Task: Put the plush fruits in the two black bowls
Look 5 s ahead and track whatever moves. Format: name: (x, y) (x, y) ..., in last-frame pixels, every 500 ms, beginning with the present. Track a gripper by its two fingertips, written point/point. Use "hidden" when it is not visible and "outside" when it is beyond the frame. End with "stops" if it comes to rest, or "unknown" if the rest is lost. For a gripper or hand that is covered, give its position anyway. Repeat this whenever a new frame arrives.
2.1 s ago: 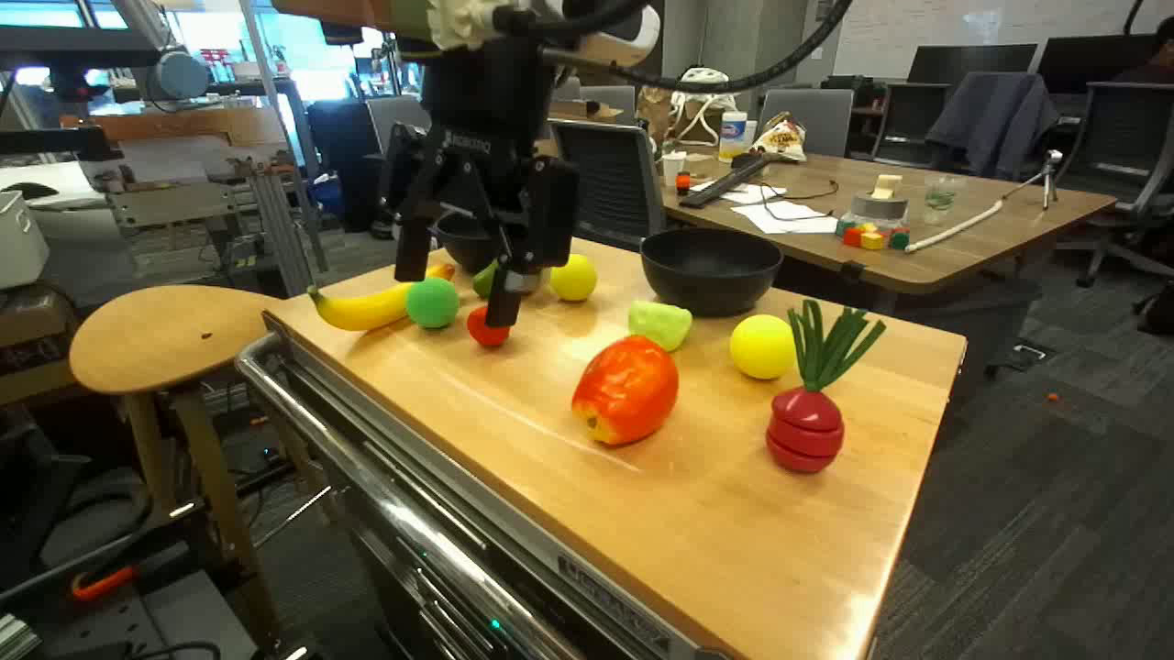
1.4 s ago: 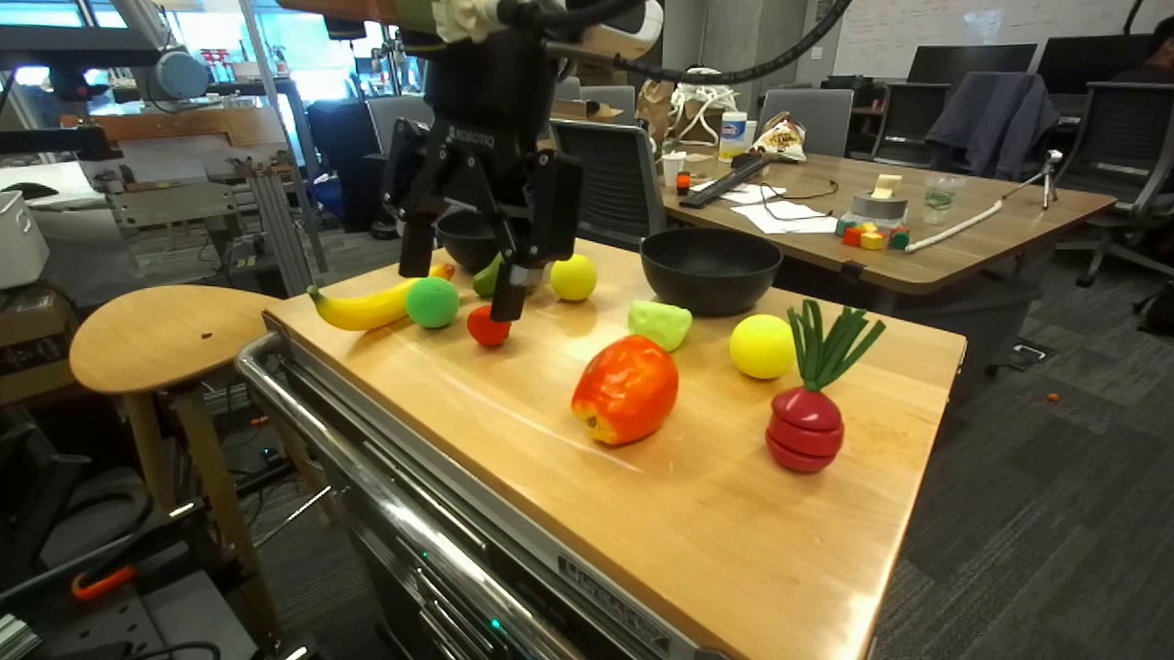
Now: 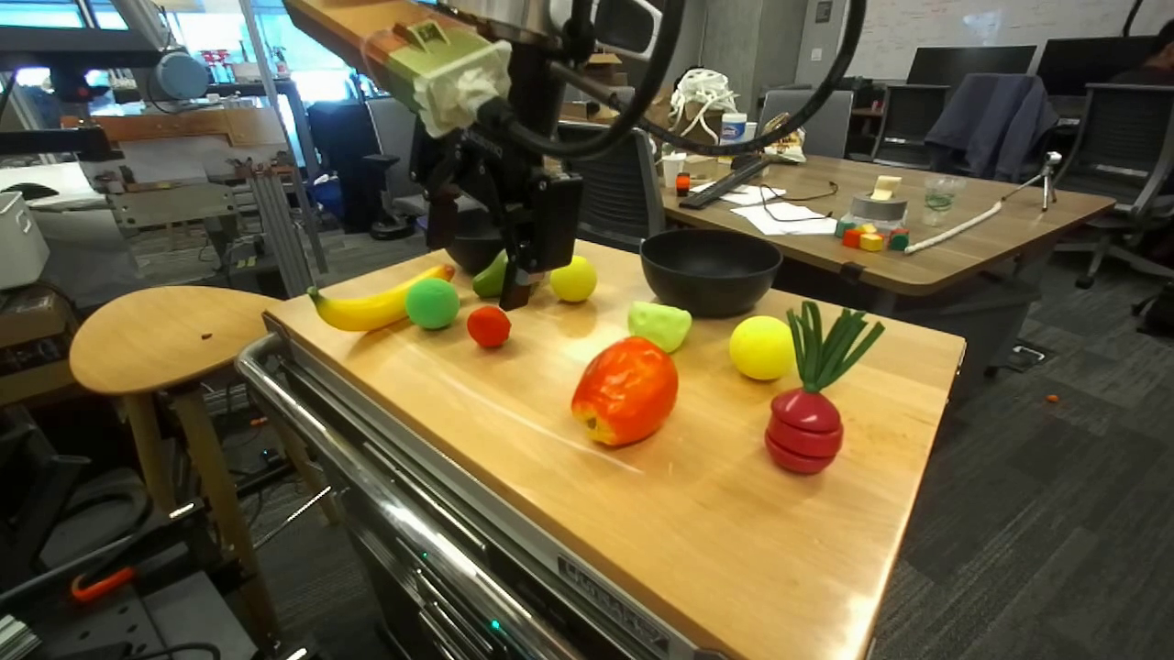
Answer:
yellow toy lemon: (572, 279) (572, 279) (572, 279) (572, 279) (572, 279) (572, 279) (572, 279) (572, 279) (573, 279) (584, 275) (629, 243)
gripper: (512, 307)/(443, 253) (545, 266)/(466, 217) (599, 182)/(511, 144) (596, 190)/(510, 151) (586, 232)/(527, 190) (599, 245)/(548, 211) (595, 261)/(548, 226) (588, 272)/(545, 242) (590, 289)/(551, 263) (587, 289)/(565, 275) (637, 249)/(614, 241)

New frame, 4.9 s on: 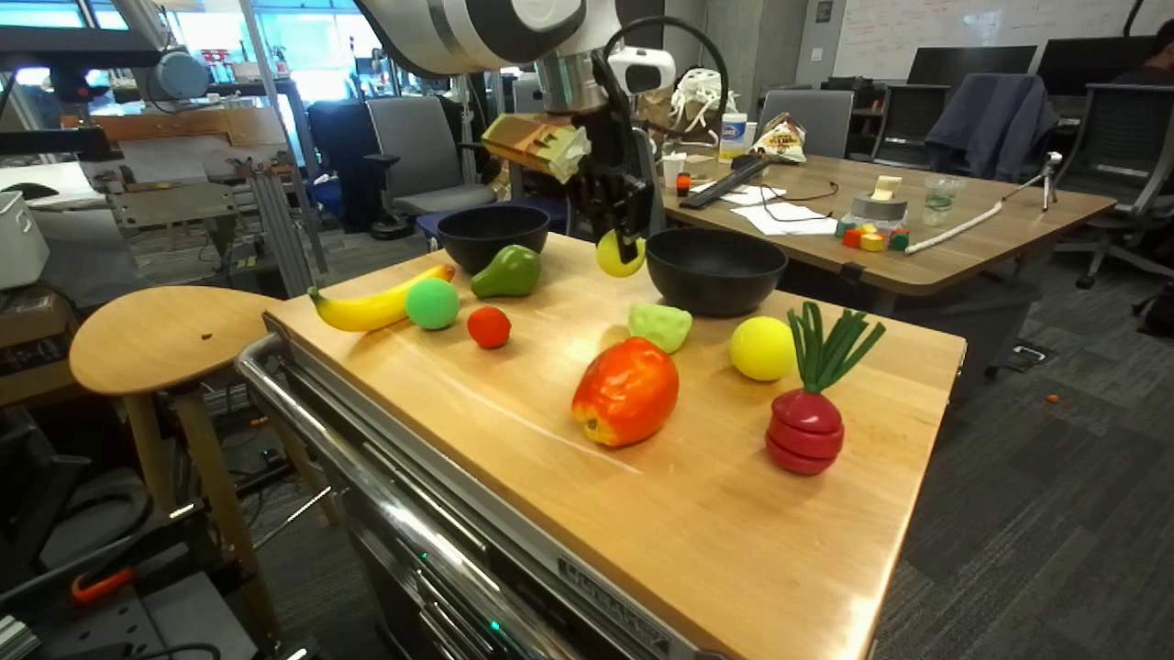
yellow toy lemon: (620, 253) (682, 195) (724, 218) (740, 248) (743, 259) (745, 270) stops
small red toy fruit: (488, 326) (488, 326) (488, 326) (488, 326) (488, 326) (488, 326) (488, 326) (488, 326) (488, 326) (496, 319) (505, 310)
gripper: (628, 260)/(605, 251) (697, 185)/(672, 177) (728, 241)/(700, 229) (659, 274)/(621, 242) (624, 282)/(591, 245) (619, 259)/(582, 223) (545, 208)/(497, 178) (538, 279)/(492, 242) (516, 308)/(464, 272) (517, 333)/(474, 300) (513, 348)/(493, 327)

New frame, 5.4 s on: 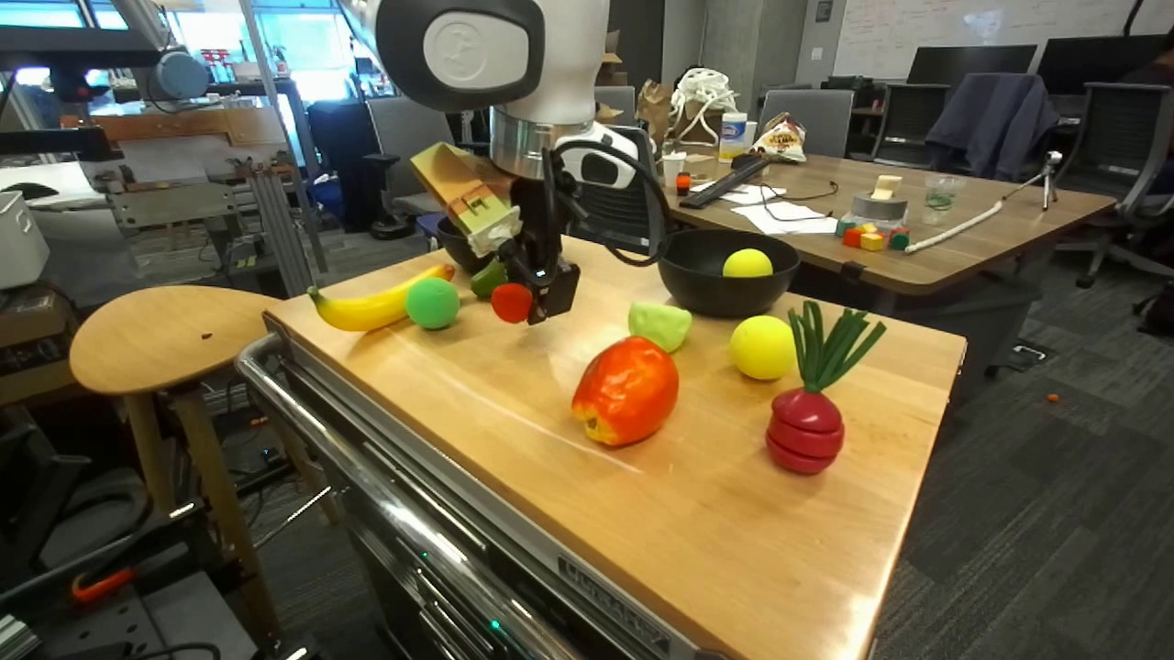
small red toy fruit: (512, 302) (621, 218) (694, 196) (702, 258) (699, 271) (701, 271) hidden hidden (701, 271) stops
large red-orange toy fruit: (626, 391) (626, 391) (626, 391) (626, 391) (626, 391) (626, 391) (626, 391) (626, 391) (626, 391) (626, 391) (620, 326)
gripper: (535, 328)/(515, 306) (642, 204)/(622, 179) (731, 212)/(714, 186) (746, 241)/(718, 202) (762, 240)/(700, 206) (740, 212)/(652, 191) (700, 329)/(624, 293) (666, 342)/(595, 306) (685, 358)/(600, 334) (670, 400)/(598, 376) (684, 362)/(612, 344)

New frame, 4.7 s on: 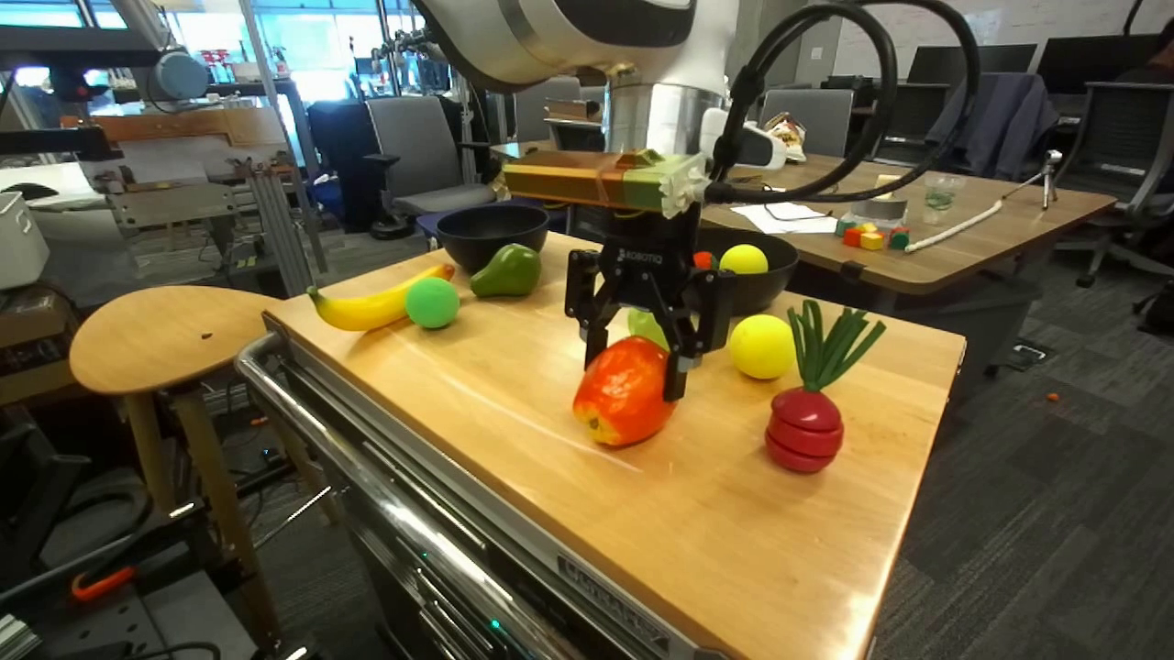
large red-orange toy fruit: (626, 391) (617, 294) (578, 265) (538, 241) (497, 216) (499, 235) (515, 233) stops
gripper: (671, 400)/(599, 376) (664, 307)/(597, 292) (538, 176)/(491, 159) (511, 161)/(467, 154) (510, 132)/(460, 129) (504, 133)/(451, 127) (552, 155)/(490, 151) (610, 219)/(537, 215) (519, 253)/(454, 245) (491, 291)/(428, 280) (477, 307)/(415, 292)

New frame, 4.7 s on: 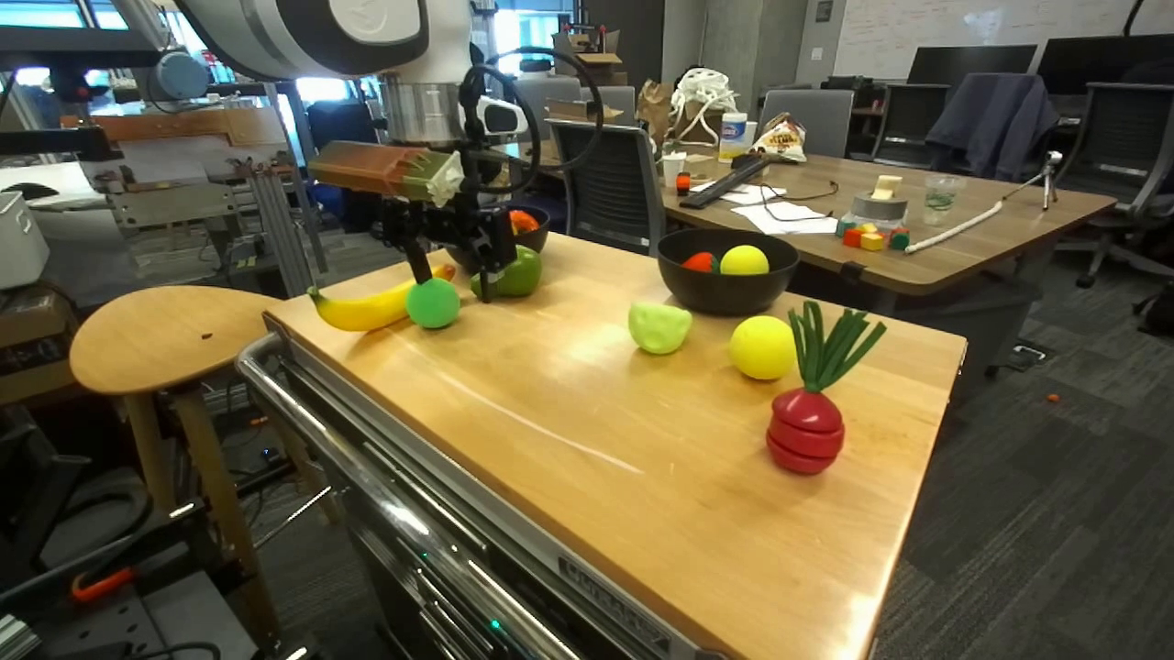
yellow toy lemon: (743, 269) (743, 269) (743, 269) (743, 269) (743, 269) (743, 269) (743, 269) (743, 269) (743, 269) (734, 269) (706, 266)
green ball: (433, 302) (430, 300) (432, 296) (456, 288) (452, 290) (456, 290) (496, 225) (598, 127) (689, 171) (708, 236) (669, 252)
black bowl: (728, 273) (728, 273) (728, 273) (728, 273) (728, 273) (728, 273) (728, 273) (728, 273) (728, 273) (718, 272) (688, 270)
gripper: (489, 300)/(426, 288) (471, 307)/(410, 290) (465, 292)/(409, 266) (461, 297)/(410, 271) (484, 298)/(436, 277) (481, 302)/(450, 290) (509, 252)/(480, 243) (638, 101)/(602, 100) (720, 172)/(686, 173) (750, 236)/(717, 234) (715, 269)/(684, 266)

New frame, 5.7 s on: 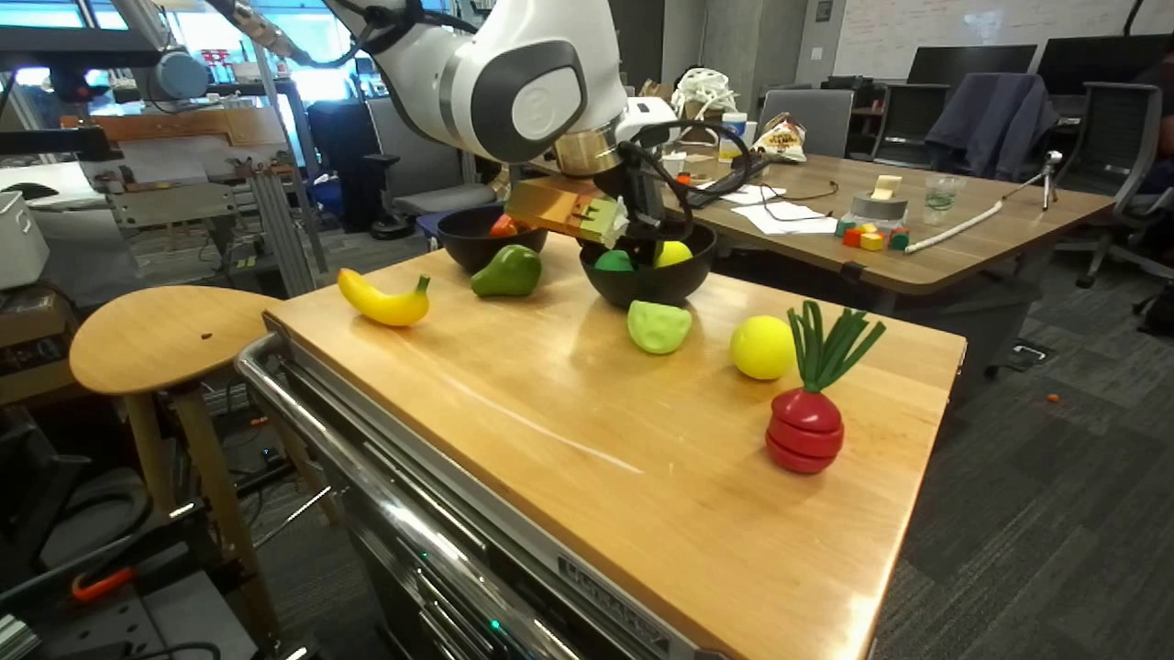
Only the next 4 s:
gripper: (639, 280)/(612, 273) (653, 256)/(600, 249) (681, 176)/(607, 187) (694, 199)/(607, 201) (726, 195)/(639, 190) (806, 272)/(718, 246) (800, 323)/(732, 288) (798, 342)/(736, 307) (796, 357)/(750, 331)

